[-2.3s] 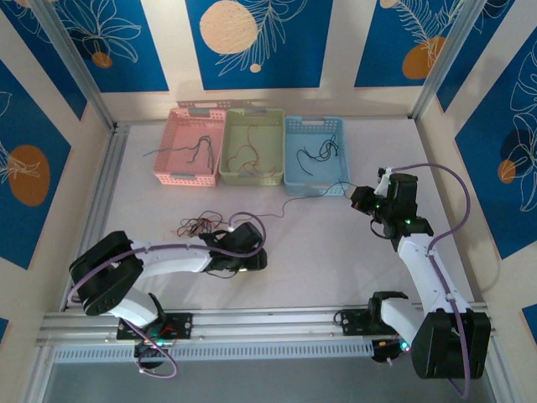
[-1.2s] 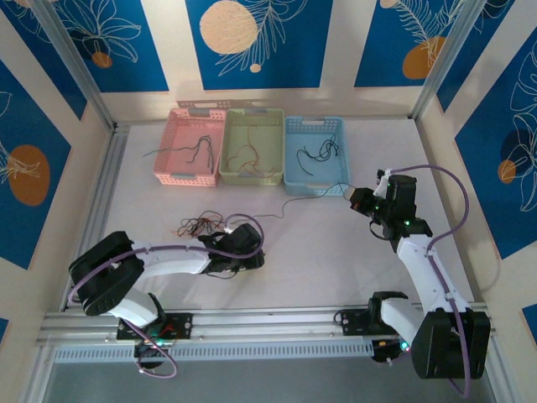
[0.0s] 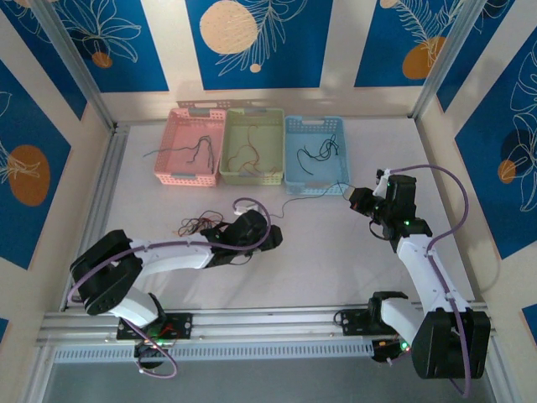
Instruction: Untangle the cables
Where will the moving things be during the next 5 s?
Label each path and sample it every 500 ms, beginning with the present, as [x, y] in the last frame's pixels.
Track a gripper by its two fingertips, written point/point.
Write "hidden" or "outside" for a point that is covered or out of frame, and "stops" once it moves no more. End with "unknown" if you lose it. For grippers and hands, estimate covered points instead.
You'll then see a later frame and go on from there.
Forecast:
short black cable: [206, 223] [227, 228] [237, 235] [238, 238] [242, 227] [268, 190] [285, 172] [281, 175] [275, 180] [272, 180] [265, 168]
red cable: [201, 227] hidden [214, 238] [213, 239] [221, 238] [253, 231] [269, 224] [268, 224] [268, 226] [271, 227] [272, 232]
long thin black cable: [284, 207] [285, 208] [289, 210] [289, 211] [292, 214] [303, 208] [308, 219] [307, 231] [306, 234] [307, 234] [310, 237]
black cable: [199, 225] [212, 223] hidden hidden [232, 246] [259, 233] [274, 229] [271, 233] stops
black cable: [201, 226] hidden hidden hidden [234, 247] [259, 236] [273, 232] [271, 235] stops
robot's left gripper: [265, 238]/[279, 234] [269, 225]/[287, 230] [255, 225]/[264, 243] [256, 234]/[259, 238] [267, 207]/[267, 208] [277, 154]/[277, 154] [293, 149]/[293, 149] [283, 155]/[283, 155] [277, 170]/[277, 170] [276, 172]/[276, 173] [261, 167]/[262, 167]
robot's right gripper: [353, 194]/[353, 194] [352, 194]/[352, 194] [352, 194]/[352, 194] [352, 194]/[352, 194] [352, 194]/[352, 194] [351, 194]/[351, 194] [319, 195]/[330, 196] [277, 217]/[285, 205] [272, 200]/[276, 193] [267, 203]/[267, 203] [273, 211]/[273, 210]

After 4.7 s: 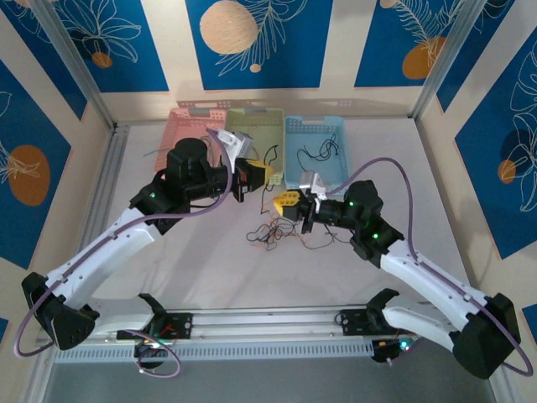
short black cable: [267, 178] [264, 161] [289, 141] [315, 145] [321, 153] stops
red cable: [274, 228] [270, 235] [274, 234] [281, 229] [284, 210] [284, 180] [284, 150] [278, 121] [269, 92] [261, 115] [255, 138]
long thin black cable: [310, 234] [311, 239] [315, 242] [319, 243] [320, 243] stops
black cable: [268, 234] [269, 237] [271, 238] [273, 238] [275, 240] [278, 243] [281, 246] stops
black cable: [270, 236] [271, 238] [274, 239] [276, 239] [278, 241] [281, 245] [284, 249] stops
robot's left gripper: [270, 169]/[270, 169] [259, 159]/[259, 159] [290, 119]/[291, 119] [303, 135]/[319, 136] [233, 132]/[256, 139] [239, 209]/[255, 215] [264, 227]/[278, 239] [269, 231]/[283, 243] [244, 238]/[260, 248] [229, 247]/[247, 256] [228, 249]/[246, 258]
robot's right gripper: [274, 201]/[274, 200] [266, 224]/[267, 223] [286, 213]/[286, 213] [294, 214]/[294, 214] [308, 179]/[308, 179] [297, 102]/[297, 102] [290, 92]/[290, 92] [293, 91]/[293, 91] [275, 59]/[276, 59] [256, 65]/[256, 65] [250, 111]/[256, 113]

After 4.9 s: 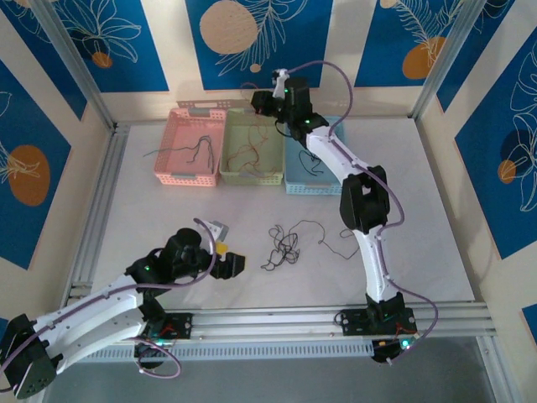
red cable: [255, 131] [256, 156] stops
long thin black cable: [322, 239] [322, 239] [322, 239] [322, 239] [320, 238] [317, 236] [317, 236] [304, 222] [296, 206] [302, 183] [312, 157]
black cable: [282, 247] [282, 247] [282, 247] [282, 247] [282, 247] [282, 247] [282, 247] [283, 246] [287, 231] [291, 227] [293, 228]
black cable: [284, 249] [284, 249] [284, 249] [284, 249] [284, 249] [284, 249] [284, 249] [286, 249] [292, 235] [295, 231] [296, 233]
robot's left gripper: [228, 248]/[246, 258] [236, 249]/[254, 258] [253, 245]/[269, 255] [253, 243]/[269, 253] [251, 244]/[267, 254] [251, 243]/[267, 253] [250, 245]/[267, 255] [248, 247]/[264, 257] [250, 245]/[266, 257] [263, 247]/[278, 256] [261, 246]/[275, 257]
robot's right gripper: [251, 96]/[252, 96] [266, 129]/[278, 130] [308, 209]/[321, 210] [305, 226]/[320, 224] [304, 220]/[306, 220] [303, 179]/[303, 179] [282, 221]/[296, 225] [282, 212]/[282, 212] [282, 189]/[282, 189] [286, 185]/[287, 185] [317, 96]/[317, 96]

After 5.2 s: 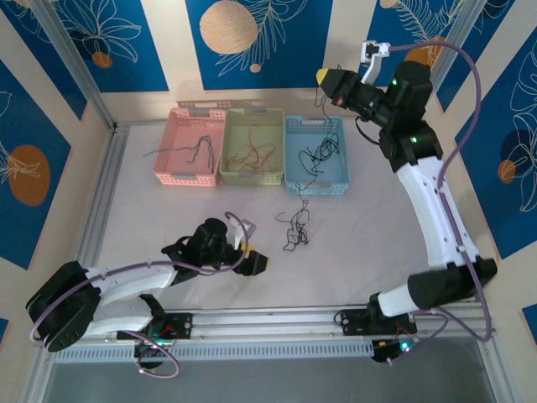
long thin black cable: [317, 145] [315, 145] [319, 144] [333, 138] [343, 105] [337, 102] [320, 123] [314, 140] [310, 157] stops
black cable: [294, 229] [294, 229] [298, 229] [277, 233] [249, 234] [237, 235] [235, 235] [240, 227] [247, 217] [251, 222] [250, 226]
black cable: [296, 233] [296, 233] [300, 233] [276, 236] [249, 238] [238, 238] [237, 238] [242, 231] [248, 222] [252, 228] [250, 232]
robot's left gripper: [255, 250]/[269, 261] [275, 235]/[291, 247] [296, 231]/[311, 242] [279, 249]/[279, 250] [242, 265]/[242, 265] [238, 259]/[239, 260] [238, 259]/[239, 259] [243, 255]/[244, 256] [251, 237]/[252, 238] [253, 242]/[253, 242] [254, 244]/[254, 244]
robot's right gripper: [319, 73]/[319, 74] [314, 71]/[314, 71] [322, 70]/[323, 71] [360, 51]/[360, 51] [357, 34]/[357, 34] [329, 59]/[329, 59] [311, 94]/[311, 95] [302, 136]/[314, 142] [279, 193]/[288, 187] [267, 212]/[272, 198] [259, 218]/[262, 201]

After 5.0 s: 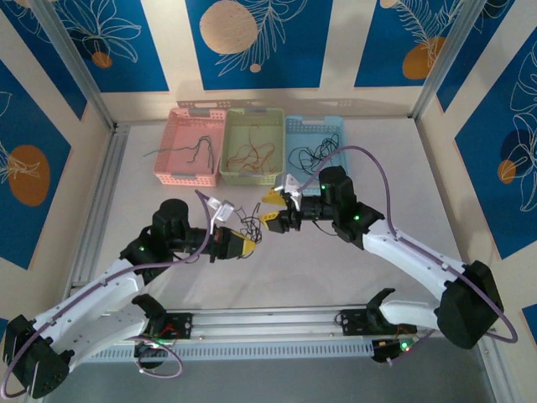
black cable: [250, 226] [249, 226] [250, 226] [251, 227] [257, 215] [282, 170] [280, 179] [275, 169] [269, 163] stops
black cable: [250, 232] [249, 232] [250, 232] [250, 232] [255, 221] [275, 177] [274, 184] [268, 174] [262, 167] stops
robot's left gripper: [254, 244]/[254, 244] [254, 244]/[254, 244] [255, 245]/[255, 245] [255, 245]/[255, 245] [255, 243]/[255, 244] [235, 252]/[241, 254] [238, 233]/[248, 238] [239, 215]/[250, 226] [256, 189]/[268, 207] [260, 176]/[275, 194] [267, 167]/[276, 179]
robot's right gripper: [259, 218]/[262, 201] [253, 211]/[256, 195] [251, 208]/[254, 194] [247, 206]/[249, 195] [246, 199]/[246, 199] [312, 145]/[312, 145] [300, 161]/[301, 161] [302, 162]/[302, 162] [290, 173]/[290, 173] [285, 175]/[285, 175] [284, 177]/[284, 177]

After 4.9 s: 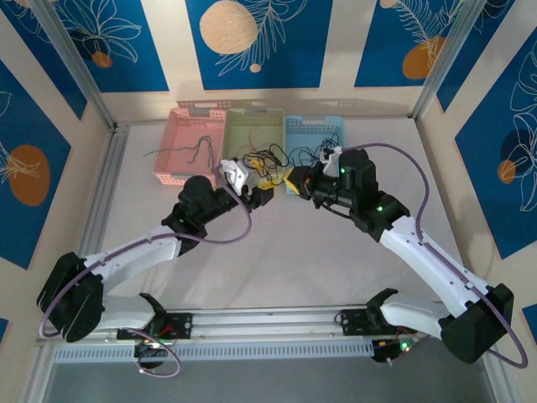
black cable: [268, 162] [270, 162] [296, 174] [328, 180] [365, 164] [342, 155] [318, 144] [306, 147] [299, 148] [304, 151] [305, 152]
black cable: [262, 164] [263, 165] [250, 182] [212, 199] [112, 217] [150, 225] [180, 219] [202, 235] [195, 230] [211, 224] [241, 198]
robot's left gripper: [265, 166]/[277, 180] [270, 174]/[271, 175] [227, 195]/[227, 195] [162, 208]/[163, 209] [102, 209]/[103, 209] [139, 203]/[140, 203] [163, 204]/[164, 204] [173, 204]/[174, 204] [188, 205]/[189, 205] [204, 200]/[205, 201] [233, 172]/[234, 172]
robot's right gripper: [284, 177]/[284, 177] [287, 176]/[287, 177] [351, 163]/[351, 163] [386, 174]/[386, 174] [407, 181]/[407, 182] [387, 159]/[387, 159] [364, 135]/[364, 135] [344, 134]/[344, 134] [315, 151]/[315, 151] [314, 133]/[327, 134] [279, 173]/[293, 166]

